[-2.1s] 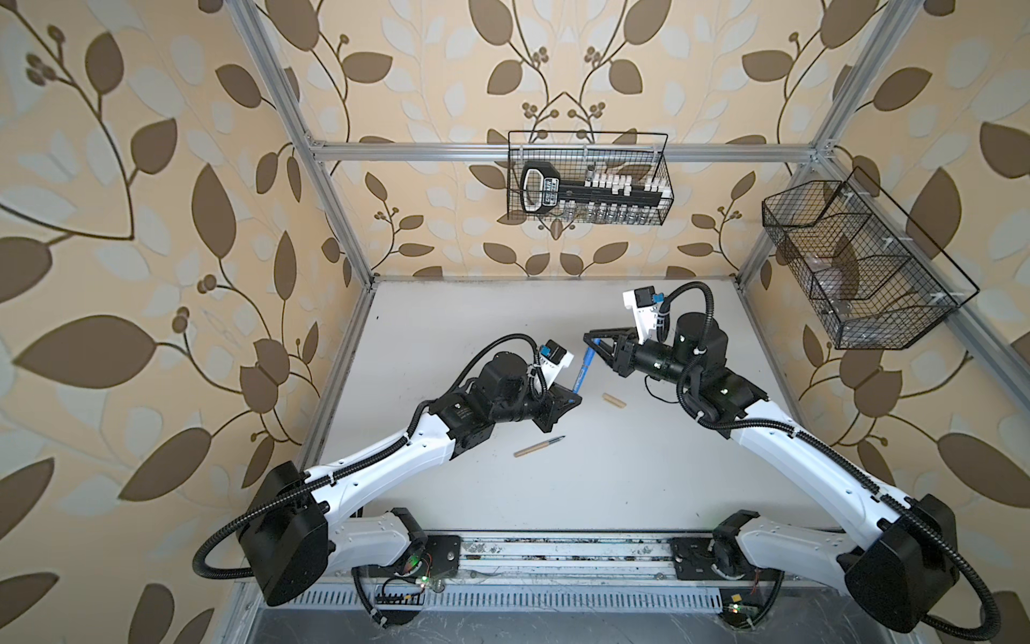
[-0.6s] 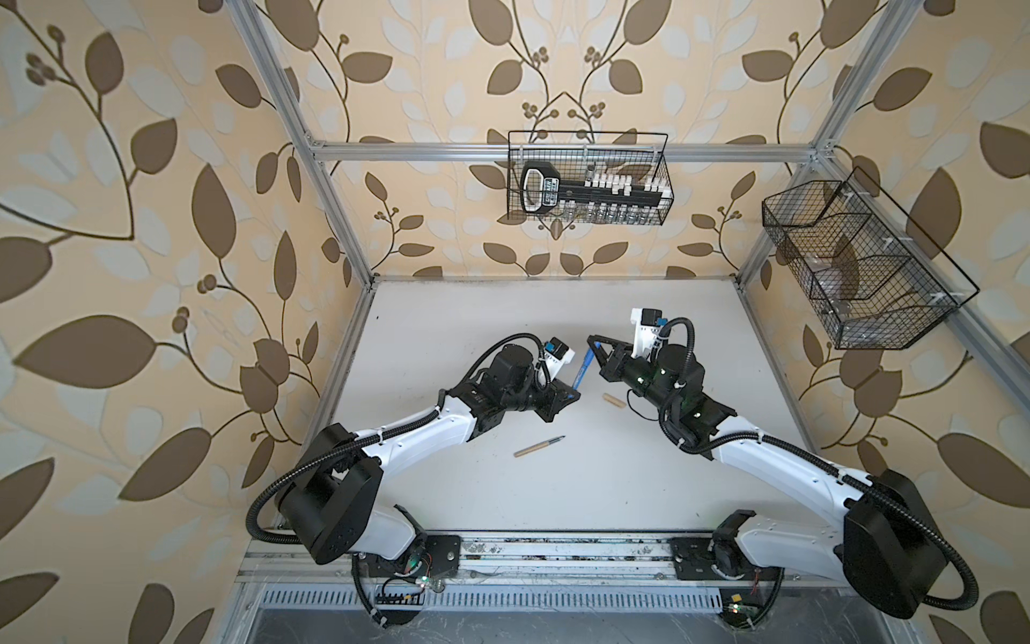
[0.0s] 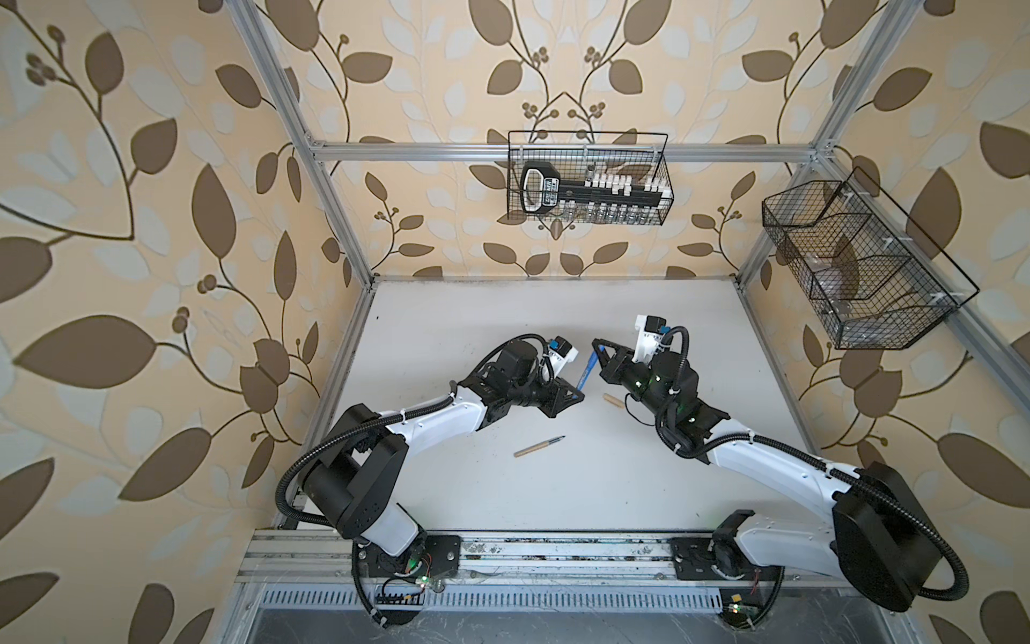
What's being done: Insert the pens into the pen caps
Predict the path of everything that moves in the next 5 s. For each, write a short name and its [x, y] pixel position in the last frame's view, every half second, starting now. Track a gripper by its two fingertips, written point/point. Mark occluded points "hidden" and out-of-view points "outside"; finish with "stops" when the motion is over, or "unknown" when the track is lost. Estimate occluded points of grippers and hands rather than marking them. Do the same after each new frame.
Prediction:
blue pen with cap: [587, 370] [586, 356] [580, 341] [582, 353] [586, 363] [588, 364] [590, 363] [591, 361] [594, 361] [599, 365] [640, 365]
robot's left gripper: [578, 390]/[580, 391] [581, 390]/[583, 392] [566, 350]/[569, 351] [582, 388]/[584, 390] [579, 392]/[582, 394] [581, 395]/[583, 397] [580, 391]/[582, 393] [581, 380]/[583, 382] [584, 382]/[586, 384] [588, 389]/[591, 391] [526, 357]/[563, 369]
robot's right gripper: [593, 345]/[595, 346] [597, 344]/[599, 344] [593, 370]/[607, 368] [588, 345]/[601, 338] [589, 337]/[602, 333] [586, 333]/[595, 330] [585, 333]/[587, 332] [589, 329]/[591, 329] [594, 333]/[596, 333] [601, 335]/[603, 336] [636, 331]/[639, 331]

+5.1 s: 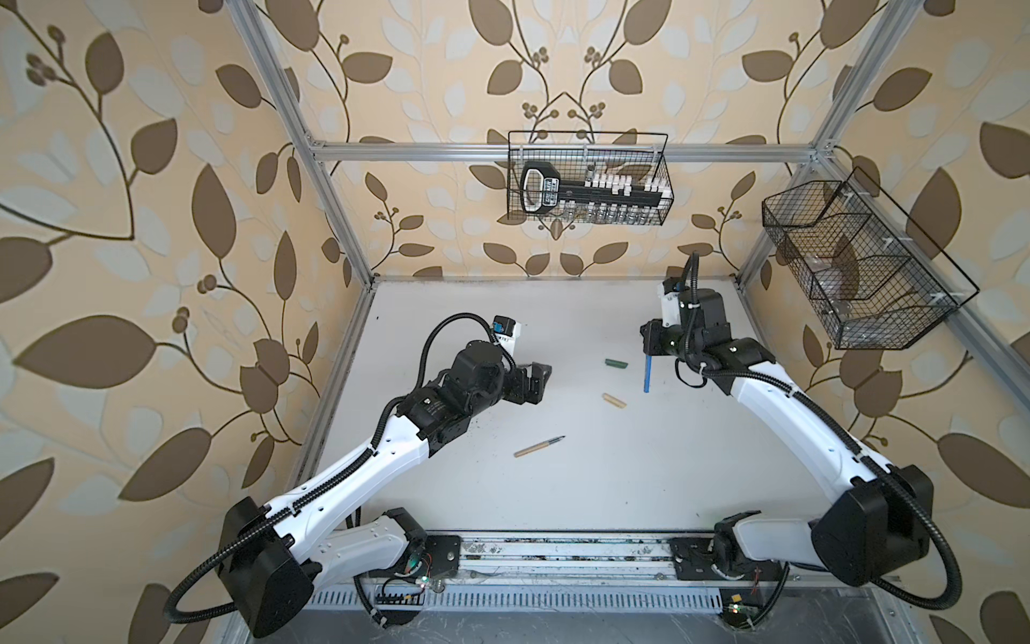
blue pen with cap: [649, 365] [673, 386] [685, 380] [697, 374] stops
robot's left gripper: [509, 360]/[549, 370] [480, 361]/[522, 368] [482, 374]/[522, 384] [486, 374]/[525, 384] [486, 373]/[525, 383] [483, 374]/[523, 383] [483, 385]/[523, 392] [470, 403]/[511, 407] [464, 400]/[505, 402] [463, 397]/[505, 400] [458, 394]/[500, 397]
robot's right gripper: [644, 329]/[647, 329] [666, 357]/[669, 356] [678, 350]/[681, 350] [691, 352]/[697, 352] [685, 348]/[701, 348] [654, 332]/[673, 330] [597, 393]/[617, 386] [601, 404]/[621, 400] [593, 396]/[612, 392] [587, 398]/[606, 394] [590, 417]/[607, 413]

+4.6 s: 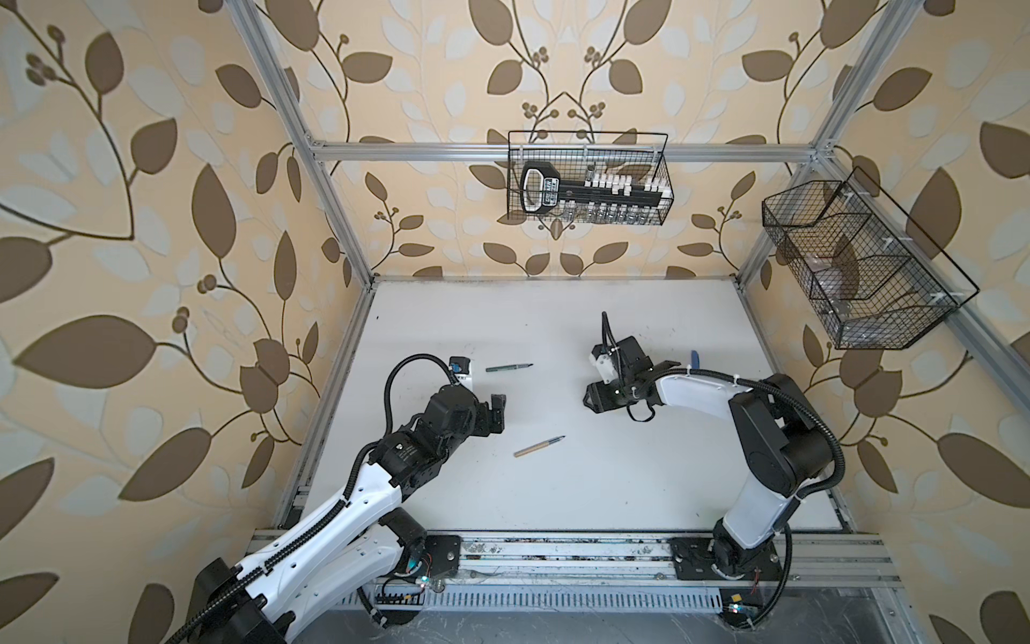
robot's left gripper: [462, 396]/[503, 399] [457, 395]/[499, 397] [457, 395]/[499, 397] [457, 396]/[499, 398] [457, 397]/[499, 401] [457, 398]/[499, 402] [456, 399]/[498, 403] [455, 401]/[497, 405] [492, 428]/[529, 441] [513, 440]/[546, 460] [514, 449]/[540, 467]
robot's right gripper: [585, 402]/[603, 397] [601, 420]/[616, 417] [613, 399]/[629, 397] [611, 403]/[623, 400] [613, 406]/[623, 403] [615, 403]/[623, 400] [615, 404]/[622, 402] [617, 404]/[623, 402] [613, 397]/[617, 396] [620, 409]/[624, 409] [621, 415]/[625, 415]

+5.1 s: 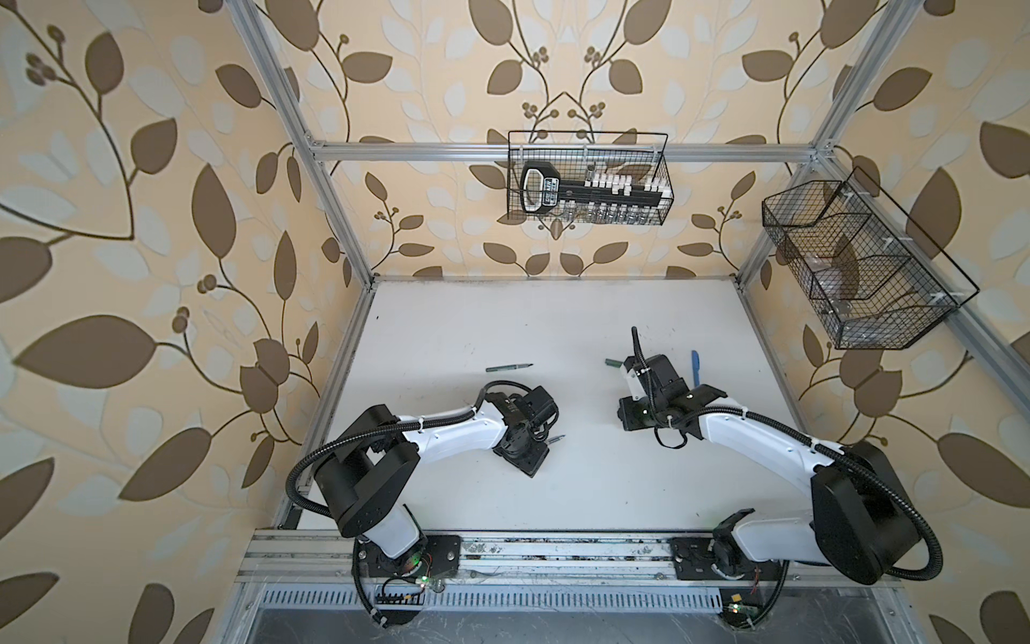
beige pen: [539, 446] [539, 446] [539, 446] [541, 448] [542, 451] hidden hidden [557, 391] [558, 400] [561, 403] [565, 406]
beige pen cap: hidden hidden hidden hidden hidden hidden hidden [612, 383] [600, 371] [591, 369] [581, 367]
robot's left gripper: [517, 454]/[537, 468] [523, 457]/[542, 470] [520, 454]/[539, 468] [523, 457]/[537, 467] [524, 462]/[532, 468] [530, 464]/[533, 467] [542, 438]/[545, 440] [553, 402]/[556, 404] [555, 414]/[557, 416] [557, 417]/[559, 420] [562, 423]/[564, 426]
robot's right gripper: [620, 414]/[624, 413] [621, 414]/[625, 414] [621, 415]/[625, 415] [620, 415]/[624, 415] [619, 414]/[623, 414] [618, 413]/[622, 412] [616, 406]/[619, 406] [610, 374]/[612, 373] [598, 366]/[600, 364] [585, 371]/[587, 368] [581, 361]/[583, 358]

